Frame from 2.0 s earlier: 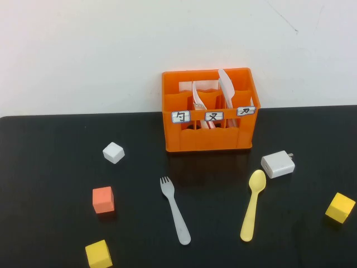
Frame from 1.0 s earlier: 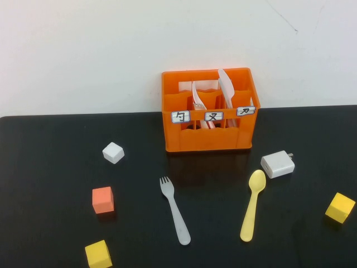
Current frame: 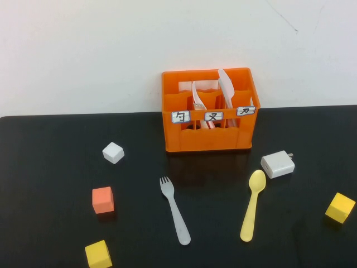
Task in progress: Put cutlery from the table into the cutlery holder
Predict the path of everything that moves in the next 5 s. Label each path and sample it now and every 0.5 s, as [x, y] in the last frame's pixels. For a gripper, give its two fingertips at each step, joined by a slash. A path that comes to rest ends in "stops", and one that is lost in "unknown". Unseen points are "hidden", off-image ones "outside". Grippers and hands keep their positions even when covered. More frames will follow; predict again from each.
robot's left gripper: outside outside outside outside outside outside outside [77, 212]/[77, 212] [165, 214]/[165, 214] [168, 217]/[183, 216] [163, 215]/[181, 214]

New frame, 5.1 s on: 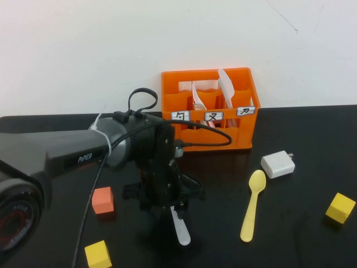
grey plastic fork: [176, 211] [176, 211] [176, 211] [176, 211] [176, 211] [177, 212] [168, 221] [170, 208] [196, 160] [237, 88] [244, 56]
robot's left gripper: [164, 214]/[182, 213] [164, 210]/[183, 208] [172, 208]/[187, 205] [171, 211]/[188, 207] [167, 210]/[184, 210] [181, 218]/[188, 217] [166, 227]/[173, 227] [160, 225]/[166, 226] [195, 161]/[202, 161] [244, 91]/[251, 92] [234, 42]/[240, 41]

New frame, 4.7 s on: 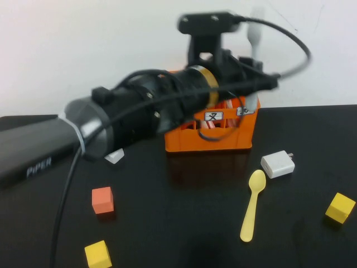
grey plastic fork: [254, 59] [238, 55] [224, 52] [217, 58] [212, 66] [214, 80] [215, 95] [216, 104] stops
white plastic knife: [228, 98] [228, 98] [228, 98] [228, 98] [228, 99] [228, 103] [228, 107] stops
robot's left gripper: [253, 61]/[261, 61] [230, 42]/[236, 41] [220, 54]/[226, 54] [200, 55]/[206, 55] [211, 71]/[216, 71] [213, 72]/[218, 72] [202, 58]/[215, 62] [84, 28]/[85, 28] [46, 102]/[46, 102] [22, 200]/[22, 200] [47, 230]/[47, 230]
robot's right gripper: outside outside outside outside outside outside outside outside outside [352, 185]/[352, 185] [282, 207]/[282, 207]

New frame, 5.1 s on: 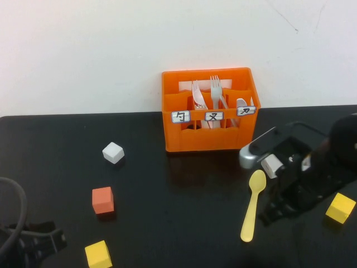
yellow plastic spoon: [253, 205] [253, 205] [261, 207] [267, 208] [267, 208] [268, 208] [255, 203] [212, 163] [167, 76] [168, 51] [174, 72]
robot's left gripper: [48, 229]/[48, 229] [50, 228]/[50, 227] [55, 224]/[55, 224] [55, 223]/[55, 223] [56, 223]/[56, 223] [57, 224]/[57, 224] [56, 228]/[56, 228] [56, 230]/[56, 230] stops
robot's right gripper: [273, 209]/[273, 209] [237, 201]/[261, 192] [245, 209]/[268, 198] [260, 217]/[282, 204] [256, 210]/[276, 199] [262, 212]/[271, 206] [264, 214]/[269, 210] [207, 168]/[212, 163] [152, 63]/[158, 58] [157, 51]/[163, 47] [168, 74]/[174, 71]

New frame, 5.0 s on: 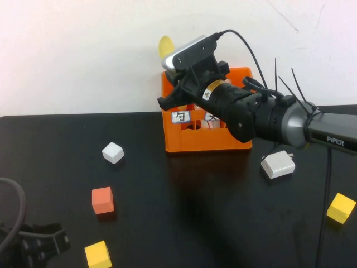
yellow plastic spoon: [174, 72] [182, 121] stops
robot's left gripper: [56, 231]/[56, 231] [57, 227]/[57, 227] [51, 220]/[51, 220] [13, 196]/[13, 196] [33, 237]/[33, 237] [38, 244]/[38, 244] [37, 255]/[37, 255] [37, 256]/[37, 256] outside outside outside
robot's right gripper: [168, 74]/[174, 71] [166, 63]/[179, 55] [214, 9]/[214, 9] [293, 56]/[293, 56] outside outside stops

